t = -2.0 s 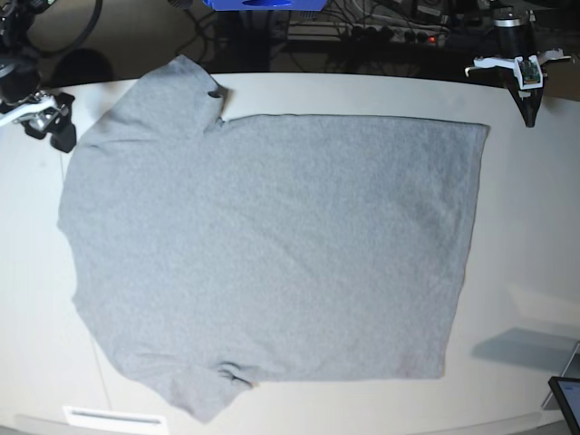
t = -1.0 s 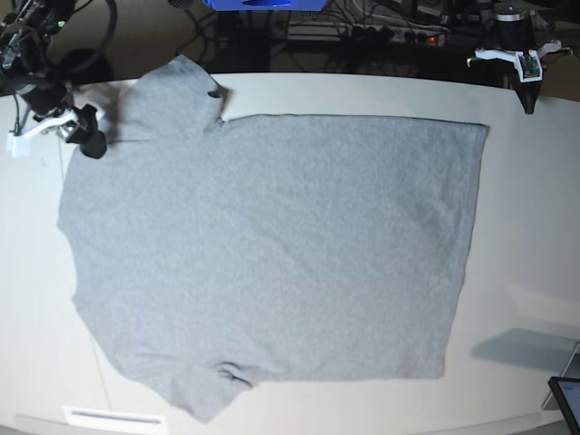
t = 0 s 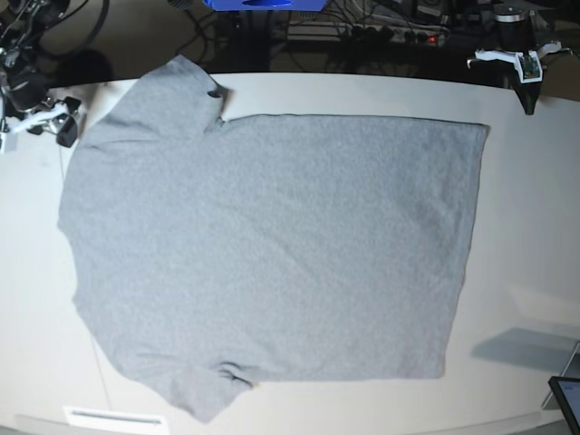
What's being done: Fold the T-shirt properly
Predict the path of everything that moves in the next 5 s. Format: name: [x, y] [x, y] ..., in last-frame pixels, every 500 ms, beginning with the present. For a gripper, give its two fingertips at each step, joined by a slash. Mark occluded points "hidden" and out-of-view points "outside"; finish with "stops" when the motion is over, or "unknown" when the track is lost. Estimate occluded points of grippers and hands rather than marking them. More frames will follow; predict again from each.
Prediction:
robot's left gripper: [527, 109]/[527, 109] [524, 102]/[523, 102] [525, 102]/[525, 102] [524, 102]/[523, 102] [526, 101]/[522, 102] [520, 109]/[502, 117] [497, 119]/[481, 126] [501, 113]/[489, 123] [493, 127]/[480, 136] [479, 136]/[467, 145] [468, 145]/[463, 149]
robot's right gripper: [65, 146]/[38, 136] [87, 153]/[60, 144] [95, 149]/[72, 138] [108, 153]/[85, 142] [110, 144]/[108, 143] [110, 142]/[110, 142] [120, 145]/[119, 145] stops

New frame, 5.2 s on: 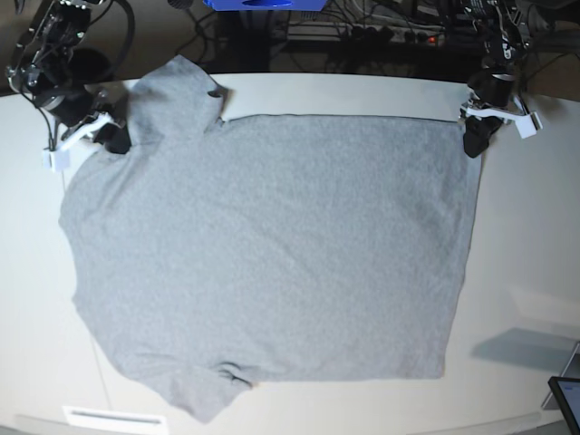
grey T-shirt: [259, 242] [262, 242] [265, 243] [270, 252] [275, 264] [278, 274] [276, 279] [274, 283] [269, 285] stops
robot's left gripper: [462, 146]/[462, 146] [462, 138]/[461, 139] [489, 154]/[488, 155] [504, 160]/[503, 160] [514, 185]/[513, 186] [511, 197]/[511, 198] [509, 209]/[508, 210] [501, 222]/[501, 222] [487, 233]/[477, 242] [545, 225]/[524, 238] [530, 151]/[509, 162]
robot's right gripper: [123, 145]/[123, 145] [114, 144]/[114, 144] [97, 164]/[97, 164] [96, 193]/[96, 193] [93, 222]/[92, 222] [94, 234]/[93, 234] [107, 253]/[106, 253] [114, 263]/[113, 263] [114, 273]/[93, 266] [103, 261]/[69, 251] [120, 189]/[97, 168]

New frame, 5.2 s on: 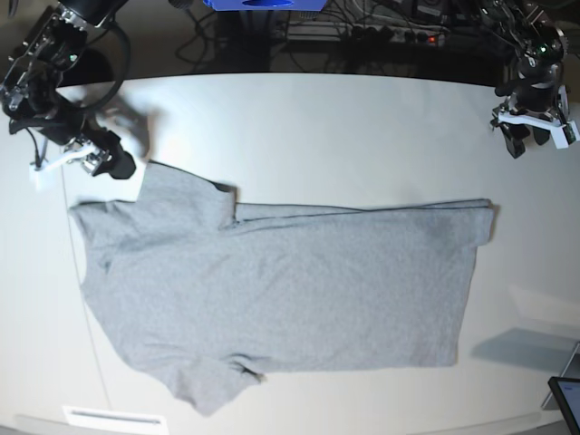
robot's left gripper: [529, 143]/[507, 153] [530, 141]/[508, 151] [531, 141]/[508, 151] [531, 141]/[508, 151] [531, 141]/[508, 150] [531, 141]/[508, 150] [530, 133]/[507, 143] [529, 123]/[506, 132] [528, 116]/[505, 125] stops
robot's right gripper: [126, 176]/[105, 155] [162, 182]/[143, 161] [168, 178]/[153, 163] [158, 182]/[150, 174] [161, 181]/[160, 181] [177, 247]/[177, 247] [184, 291]/[183, 291] [172, 318]/[172, 317] [193, 333]/[193, 332] [190, 345]/[189, 345] [198, 350]/[189, 338]

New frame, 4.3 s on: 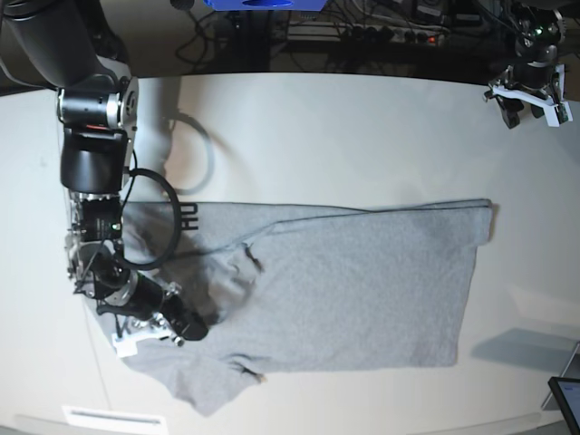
robot's left gripper: [528, 113]/[505, 122] [526, 114]/[503, 122] [529, 118]/[506, 127] [515, 167]/[493, 178] [507, 180]/[493, 194] [493, 197]/[486, 207] [489, 205]/[483, 215] [485, 206]/[478, 216] [485, 207]/[479, 217] [484, 218]/[477, 228] [482, 209]/[474, 218]
robot's right gripper: [198, 339]/[197, 338] [191, 345]/[191, 344] [204, 376]/[172, 357] [213, 246]/[168, 242] [205, 170]/[171, 170] [235, 150]/[199, 155] [236, 149]/[200, 155] [235, 147]/[200, 152] [238, 153]/[204, 158] [245, 154]/[211, 160] [245, 154]/[211, 160]

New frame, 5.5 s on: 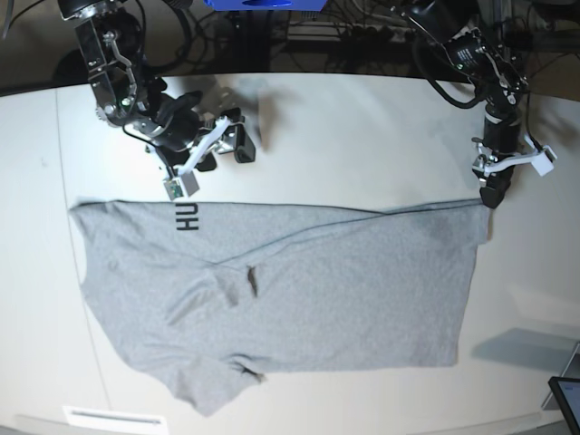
robot's left gripper: [493, 198]/[487, 208] [491, 202]/[486, 212] [487, 208]/[481, 219] [487, 212]/[482, 222] [483, 215]/[478, 225] [483, 227]/[477, 237] [480, 231]/[479, 232] [473, 255]/[473, 256] [484, 279]/[483, 280] [470, 289]/[469, 290] [485, 292]/[485, 293]

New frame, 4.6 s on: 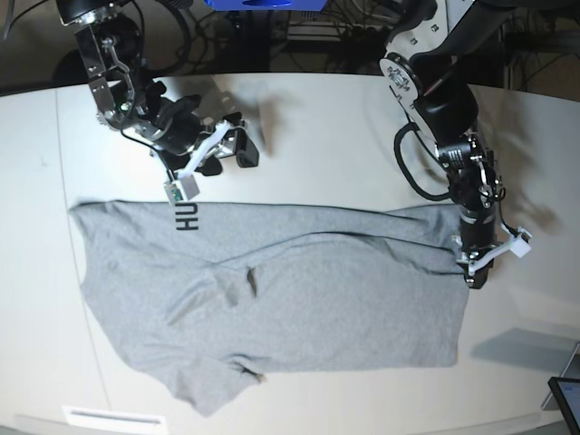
grey T-shirt: [272, 290] [272, 290] [272, 290] [272, 290] [272, 290] [272, 290] [272, 289] [273, 283] [274, 278] [277, 271] [282, 263]
robot's left gripper: [474, 292]/[474, 293] [485, 291]/[485, 292] [478, 289]/[477, 290] [517, 285]/[508, 306] [480, 254]/[453, 263] [489, 254]/[461, 262] [474, 247]/[440, 256] [473, 229]/[439, 236] [474, 211]/[439, 215] [486, 187]/[451, 188] [525, 192]/[487, 194]
robot's right gripper: [245, 157]/[213, 162] [245, 156]/[213, 161] [245, 156]/[213, 161] [245, 156]/[213, 161] [219, 158]/[175, 172] [203, 252]/[155, 262] [188, 242]/[143, 248] [187, 220]/[143, 225] [185, 207]/[142, 212] [189, 177]/[144, 180] [197, 177]/[149, 182]

